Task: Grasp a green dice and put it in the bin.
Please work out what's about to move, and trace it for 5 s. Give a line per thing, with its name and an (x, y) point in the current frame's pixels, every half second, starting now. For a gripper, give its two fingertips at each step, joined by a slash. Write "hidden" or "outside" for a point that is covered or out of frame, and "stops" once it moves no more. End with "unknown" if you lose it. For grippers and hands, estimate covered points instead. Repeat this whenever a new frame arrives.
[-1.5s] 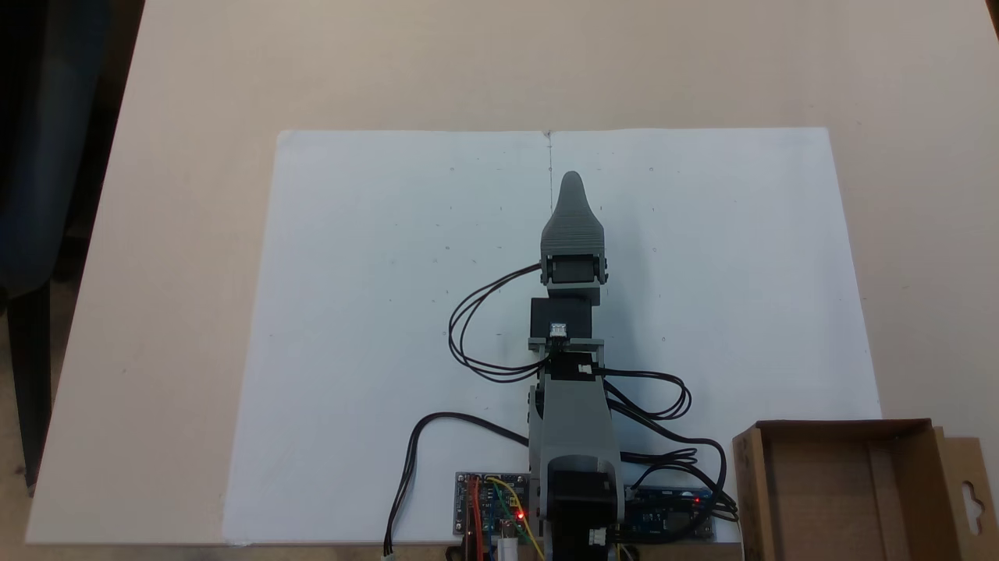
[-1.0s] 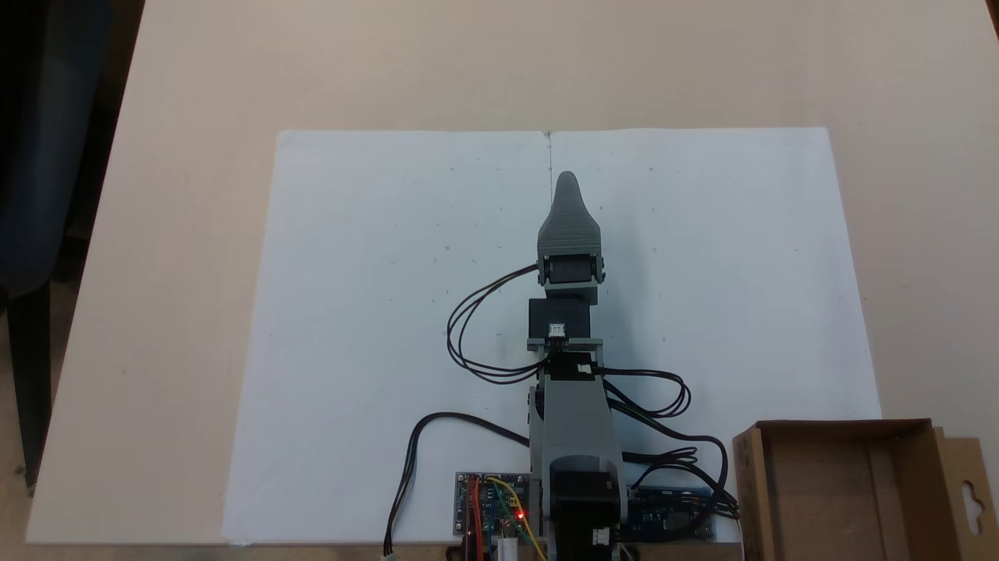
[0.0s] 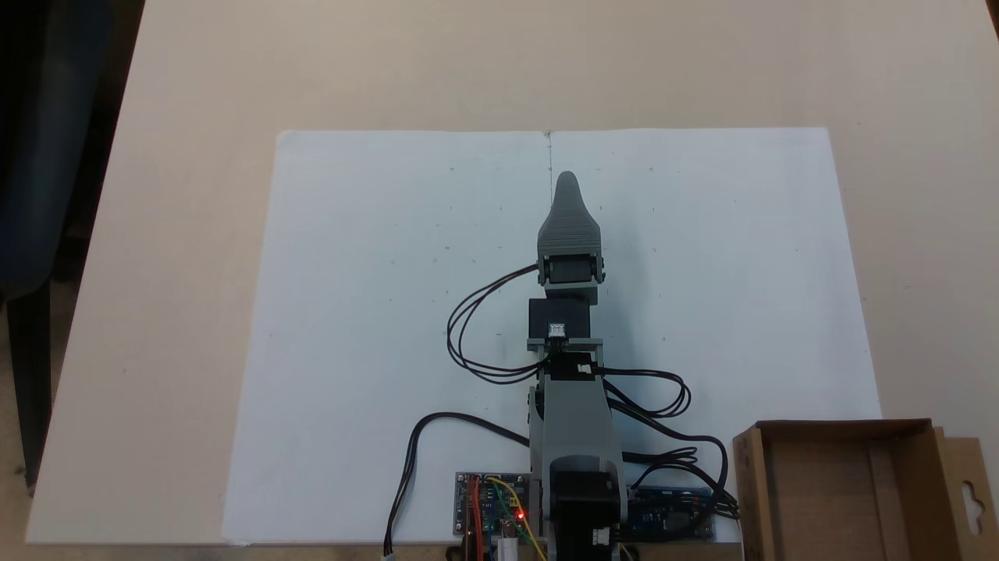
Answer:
gray robot gripper: (567, 173)/(565, 184) (567, 164)/(566, 175) (568, 156)/(568, 167) (570, 150)/(570, 161) (573, 155)/(573, 168) (574, 206)/(574, 219) (571, 253)/(570, 267) (565, 293)/(565, 319) (559, 304)/(561, 348) (553, 303)/(557, 363) (548, 296)/(554, 361)

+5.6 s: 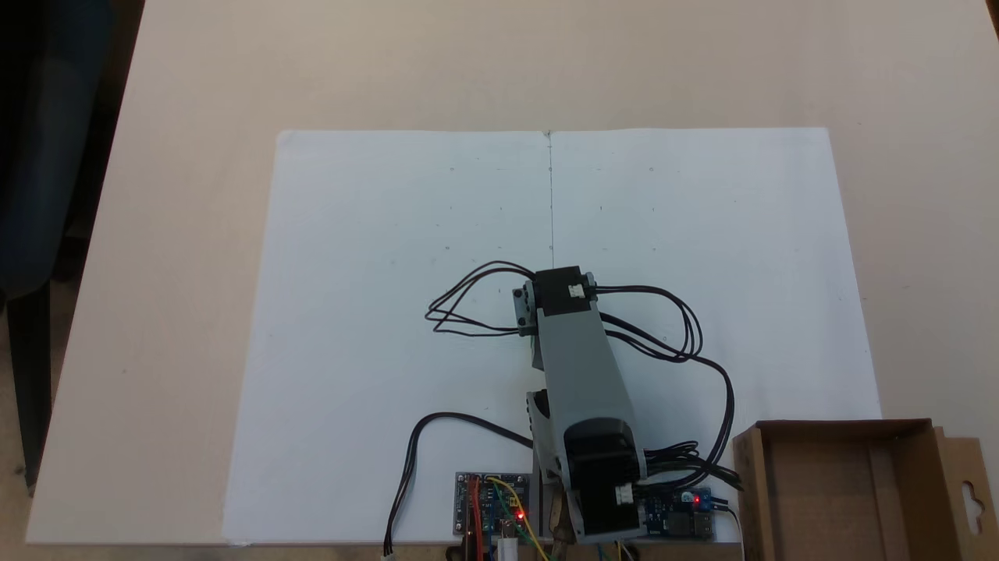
green dice: hidden hidden hidden (551, 330) hidden hidden hidden hidden (845, 493) (850, 513) (854, 532)
gray robot gripper: (548, 302)/(554, 358) (548, 306)/(554, 356) (549, 310)/(554, 353) (566, 310)/(568, 346) (648, 295)/(637, 325) (731, 280)/(706, 304) (795, 312)/(759, 327) (831, 415)/(787, 415) (849, 468)/(802, 460) (793, 323)/(760, 329) (737, 178)/(718, 197)

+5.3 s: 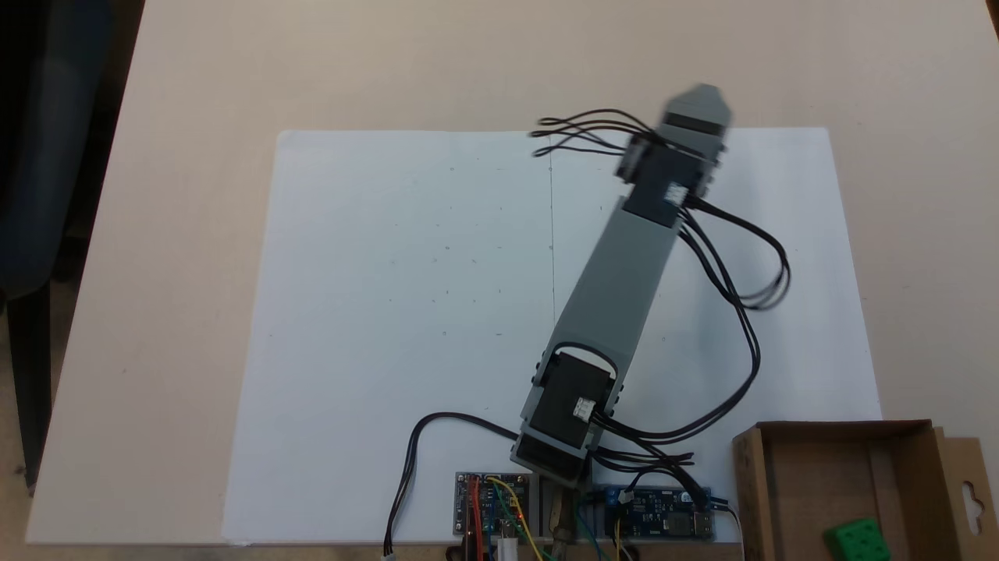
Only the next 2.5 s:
gray robot gripper: (704, 90)/(693, 118) (567, 117)/(567, 132) (571, 134)/(571, 147) (570, 169)/(570, 180) stops

